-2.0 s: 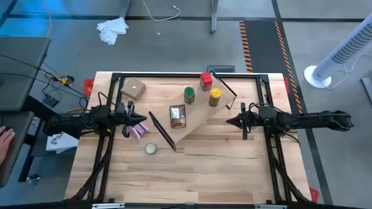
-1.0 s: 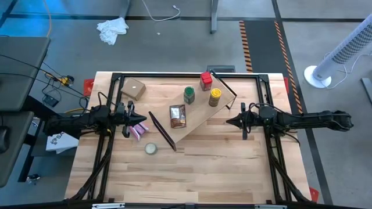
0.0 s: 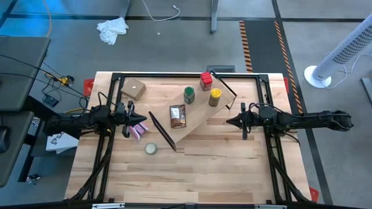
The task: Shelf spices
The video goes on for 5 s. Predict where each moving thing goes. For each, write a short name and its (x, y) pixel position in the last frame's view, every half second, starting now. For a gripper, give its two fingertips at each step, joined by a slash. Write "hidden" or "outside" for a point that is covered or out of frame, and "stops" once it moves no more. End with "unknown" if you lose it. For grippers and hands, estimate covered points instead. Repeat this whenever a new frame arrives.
wooden shelf with black metal frame: (194, 109) (194, 109) (194, 109) (194, 109) (194, 109) (194, 109) (194, 109) (194, 108) (193, 107) (189, 102) (189, 101)
green-lidded spice jar: (189, 95) (189, 95) (189, 95) (189, 95) (189, 95) (189, 95) (189, 95) (189, 95) (188, 93) (185, 88) (185, 87)
brown foil packet: (178, 116) (178, 116) (178, 116) (178, 116) (178, 116) (178, 116) (178, 116) (177, 116) (176, 114) (171, 105) (170, 105)
robot's left gripper: (147, 119)/(147, 119) (147, 119)/(147, 119) (147, 119)/(147, 119) (147, 119)/(147, 119) (141, 105)/(141, 105) (144, 124)/(144, 124) (152, 125)/(152, 125) (150, 113)/(150, 113) (150, 110)/(150, 110) (144, 95)/(144, 95) (146, 89)/(146, 89)
robot's right gripper: (226, 121)/(226, 121) (226, 121)/(226, 121) (237, 101)/(237, 101) (235, 103)/(235, 103) (238, 86)/(238, 86) (229, 86)/(229, 86) (237, 89)/(237, 89) (239, 88)/(239, 88) (240, 85)/(240, 85) (238, 89)/(238, 89) (238, 94)/(238, 94)

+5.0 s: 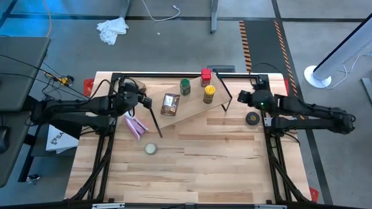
wooden shelf with black metal frame: (189, 101) (188, 102) (187, 102) (185, 103) (186, 105) (189, 109) stops
red-lidded spice jar: (206, 78) (205, 78) (204, 79) (203, 80) (209, 88) (214, 94) stops
yellow-lidded spice jar: (209, 95) (208, 95) (207, 96) (206, 98) (206, 105) (209, 112) stops
green-lidded spice jar: (185, 87) (184, 88) (183, 88) (182, 89) (185, 91) (189, 96) stops
robot's left gripper: (146, 89)/(146, 89) (139, 93)/(139, 93) (140, 104)/(140, 104) (142, 97)/(142, 97) (148, 94)/(148, 94) (151, 94)/(151, 94) (148, 86)/(149, 87) (152, 80)/(157, 87) (151, 77)/(157, 83) (151, 75)/(157, 81) (148, 79)/(154, 85)
robot's right gripper: (238, 94)/(238, 94) (235, 93)/(235, 93) (229, 94)/(229, 94) (225, 98)/(225, 98) (225, 110)/(225, 110) (228, 117)/(228, 117) (235, 109)/(235, 109) (227, 96)/(227, 95) (212, 85)/(218, 80) (206, 85)/(217, 83) (214, 88)/(222, 88)

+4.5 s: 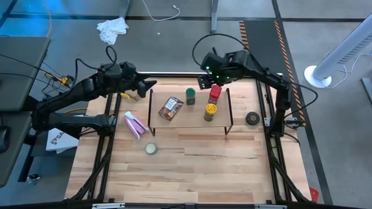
robot's right gripper: (206, 85)/(217, 83) (214, 88)/(222, 88) (212, 88)/(219, 89) (209, 89)/(217, 90) (213, 88)/(221, 88) (208, 88)/(223, 88) (210, 86)/(225, 89) (208, 87)/(223, 90) (207, 88)/(222, 91) (206, 89)/(220, 92) (210, 90)/(218, 92)

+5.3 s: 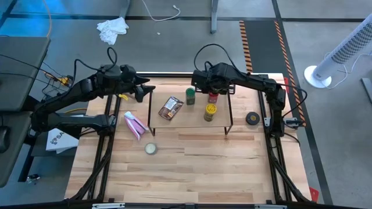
red-lidded spice jar: (213, 93) (211, 99) (238, 149) (248, 156) (249, 152) stops
robot's left gripper: (150, 79)/(155, 86) (149, 75)/(154, 81) (147, 72)/(153, 76) (147, 70)/(152, 71) (146, 68)/(151, 69) (146, 68)/(152, 71) (155, 76)/(161, 81) (154, 76)/(160, 81) stops
robot's right gripper: (209, 90)/(217, 90) (208, 100)/(214, 96) (231, 161)/(236, 153) (246, 152)/(253, 150) (244, 155)/(254, 149) (234, 133)/(244, 127) (207, 109)/(216, 101) (205, 114)/(213, 104) (207, 113)/(214, 106) (218, 120)/(223, 113) (234, 165)/(239, 159)

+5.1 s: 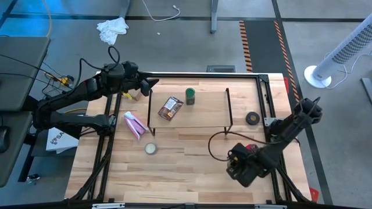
robot's left gripper: (152, 74)/(159, 79) (152, 74)/(159, 79) (152, 74)/(159, 79) (152, 73)/(159, 79) (152, 77)/(159, 84) (175, 90)/(179, 97) (183, 100)/(183, 100) (189, 102)/(189, 102) (192, 99)/(192, 99) (173, 85)/(173, 85) (174, 98)/(174, 98)
robot's right gripper: (231, 163)/(237, 158) (229, 161)/(235, 154) (232, 165)/(239, 155) (219, 129)/(228, 118) (192, 95)/(202, 90) (200, 85)/(211, 78) (217, 77)/(229, 70) (217, 77)/(229, 70) (213, 80)/(224, 72) (196, 96)/(202, 83) (194, 99)/(199, 87)

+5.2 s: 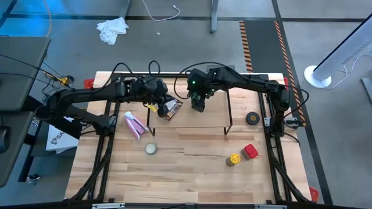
robot's left gripper: (174, 98)/(174, 98) (167, 88)/(167, 88) (148, 63)/(148, 65) (158, 71)/(161, 76) (154, 67)/(158, 71) (153, 65)/(157, 69) (153, 66)/(156, 70) (165, 99)/(168, 102) (167, 102)/(170, 105) (172, 98)/(175, 101) (169, 99)/(173, 102)
robot's right gripper: (194, 104)/(198, 93) (197, 99)/(199, 92) (212, 123)/(216, 116) (226, 178)/(231, 173) (238, 169)/(244, 166) (239, 176)/(250, 168) (247, 170)/(258, 157) (216, 138)/(228, 128) (213, 127)/(225, 118) (214, 128)/(224, 117) (214, 127)/(223, 115)

